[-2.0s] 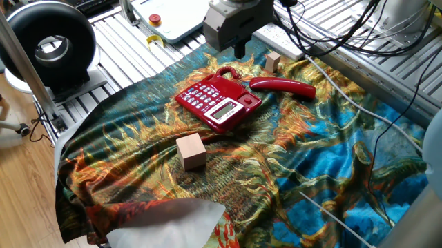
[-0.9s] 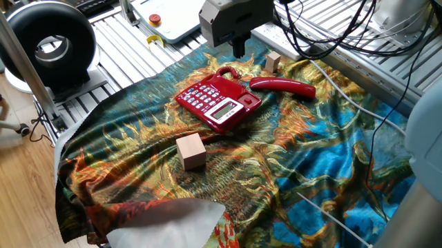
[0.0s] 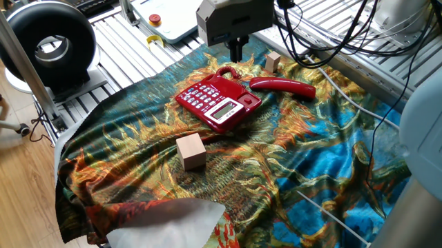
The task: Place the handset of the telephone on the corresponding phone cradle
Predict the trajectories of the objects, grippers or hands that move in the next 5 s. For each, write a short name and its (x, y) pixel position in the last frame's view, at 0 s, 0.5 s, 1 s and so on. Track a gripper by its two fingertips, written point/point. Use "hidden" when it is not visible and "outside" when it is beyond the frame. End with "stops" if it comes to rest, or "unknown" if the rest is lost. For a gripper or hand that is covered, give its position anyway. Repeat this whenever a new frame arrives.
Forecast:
gripper: (237, 58)/(240, 58) (237, 59)/(240, 58) (237, 55)/(240, 54) (233, 49)/(235, 48) (230, 49)/(233, 48) (230, 50)/(232, 48) (236, 40)/(238, 39) (257, 28)/(258, 27) (268, 26)/(269, 25) (269, 26)/(274, 23) (271, 25)/(277, 22)

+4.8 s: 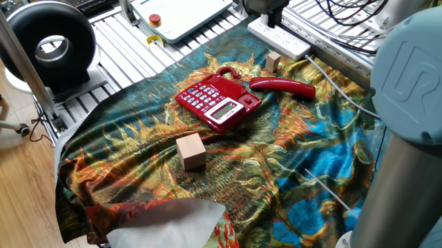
gripper: (272, 25)/(278, 21) (266, 24)/(273, 22) (265, 24)/(272, 21) (269, 24)/(275, 21) (277, 24)/(281, 20) (271, 26)/(274, 22) (265, 32)/(271, 24) (269, 38)/(276, 30) (278, 48)/(283, 39) (282, 51)/(287, 42) (287, 52)/(292, 43)

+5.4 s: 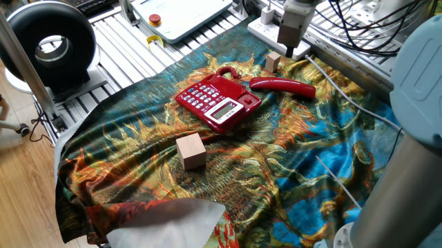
gripper: (288, 55)/(293, 46) (284, 59)/(290, 51) (284, 59)/(290, 52) (283, 62)/(287, 53) (278, 63)/(282, 53) (275, 65)/(279, 55) (273, 68)/(277, 59) (272, 73)/(276, 64) (276, 77)/(280, 67) (277, 81)/(283, 67) (279, 83)/(285, 69)

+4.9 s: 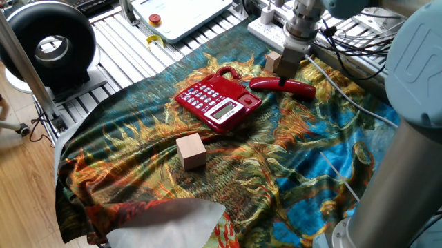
red telephone handset: (282, 86) (282, 86) (282, 86) (282, 86) (283, 86) (283, 85) (284, 84) (285, 83) (285, 82) (285, 79) (284, 76)
gripper: (279, 83)/(285, 69) (278, 87)/(283, 73) (275, 89)/(281, 75) (273, 90)/(279, 76) (276, 85)/(277, 83) (276, 85)/(277, 84) (277, 84)/(278, 83) (278, 82)/(279, 81) (279, 81)/(280, 80) (279, 79)/(280, 77) (280, 75)/(281, 73)

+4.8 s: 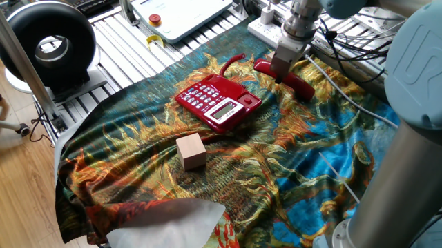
red telephone handset: (285, 77) (284, 74) (283, 71) (282, 69) (282, 65) (284, 59) (282, 55) (276, 53) (271, 51) (267, 52) (265, 53)
gripper: (280, 77)/(281, 76) (280, 73)/(281, 72) (280, 71)/(281, 69) (279, 68)/(280, 67) (279, 65)/(280, 64) (280, 58)/(282, 57) (279, 53)/(280, 52) (273, 51)/(274, 50) (268, 49)/(269, 48) (261, 51)/(263, 50) (262, 52)/(264, 51)

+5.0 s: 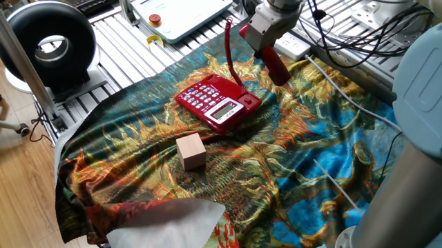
red telephone handset: (265, 53) (267, 54) (271, 57) (271, 58) (271, 58) (271, 57) (269, 58) (268, 58) (268, 58) (266, 56) (256, 53)
gripper: (262, 52)/(264, 51) (264, 53)/(266, 51) (269, 56)/(270, 55) (267, 57)/(269, 57) (267, 56)/(269, 55) (267, 55)/(269, 54) (266, 55)/(268, 55) (264, 57)/(266, 57) (264, 57)/(266, 57) (261, 55)/(263, 54) (253, 51)/(255, 51)

